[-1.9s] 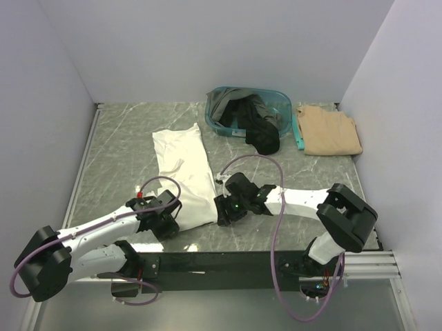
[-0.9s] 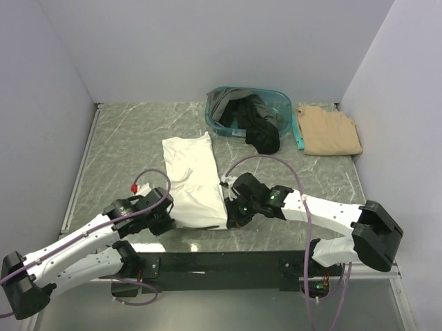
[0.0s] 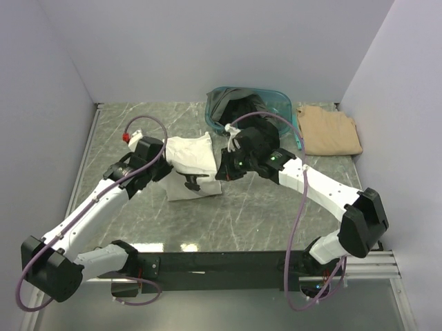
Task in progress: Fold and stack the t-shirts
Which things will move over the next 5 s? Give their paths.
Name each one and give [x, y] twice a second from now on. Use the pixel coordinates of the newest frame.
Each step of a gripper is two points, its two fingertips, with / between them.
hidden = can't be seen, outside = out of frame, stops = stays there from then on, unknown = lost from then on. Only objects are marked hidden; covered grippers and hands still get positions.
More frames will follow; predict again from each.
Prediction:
white t-shirt with black print: [192, 168] [189, 164] [189, 161] [189, 158] [189, 159] [189, 159] [190, 163] [193, 177] stops
robot's left gripper: [170, 167]/[170, 167] [171, 150]/[171, 150] [170, 139]/[170, 139] [167, 137]/[167, 137] [161, 138]/[173, 126] [171, 149]/[186, 136] [178, 179]/[194, 166] [181, 197]/[199, 186] [171, 178]/[189, 166] [170, 183]/[187, 171] [161, 171]/[179, 158]
robot's right gripper: [216, 177]/[216, 177] [210, 162]/[210, 162] [209, 141]/[209, 141] [207, 136]/[207, 136] [200, 132]/[212, 130] [193, 136]/[207, 134] [188, 144]/[202, 143] [193, 162]/[207, 159] [193, 163]/[208, 159] [202, 180]/[217, 179] [212, 170]/[229, 169]

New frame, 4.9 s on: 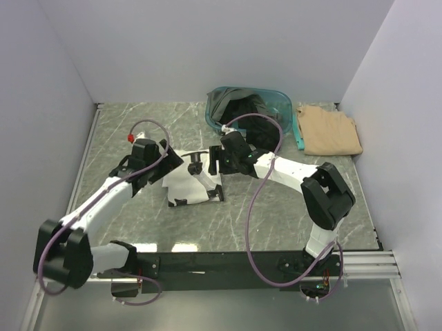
white t-shirt with black print: [194, 178] [194, 178] [193, 178] [192, 178] [250, 165] [289, 158] [314, 145] [328, 136] [339, 125] [330, 122] [322, 121]
black t-shirt: [255, 125] [255, 125] [255, 125] [255, 125] [255, 122] [257, 117] [262, 117] [265, 119] stops
robot's left gripper: [164, 173]/[182, 161] [158, 170]/[176, 157] [158, 170]/[176, 158] [157, 167]/[175, 156] [150, 160]/[168, 148] [140, 161]/[158, 148] [137, 164]/[156, 150] [136, 165]/[154, 150] [136, 164]/[154, 149] stops
robot's right gripper: [210, 171]/[226, 169] [210, 169]/[226, 167] [206, 174]/[217, 172] [212, 174]/[212, 174] [267, 158]/[267, 158] [305, 143]/[305, 143] [329, 133]/[330, 133] [342, 125]/[343, 125] [353, 116]/[354, 116] [343, 113]/[344, 113] [329, 108]/[330, 108]

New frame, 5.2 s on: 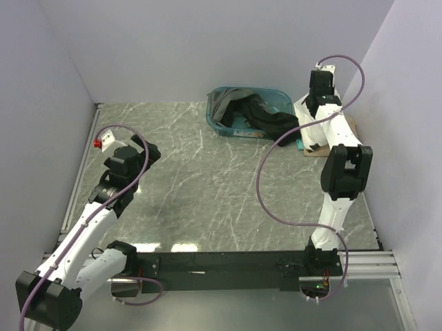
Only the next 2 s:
white t-shirt with black print: [320, 121] [323, 123] [328, 124] stops
robot's right gripper: [328, 106]/[329, 106] [336, 110]/[337, 110] [333, 113]/[350, 116] [332, 106]/[352, 115] [308, 146]/[327, 156]

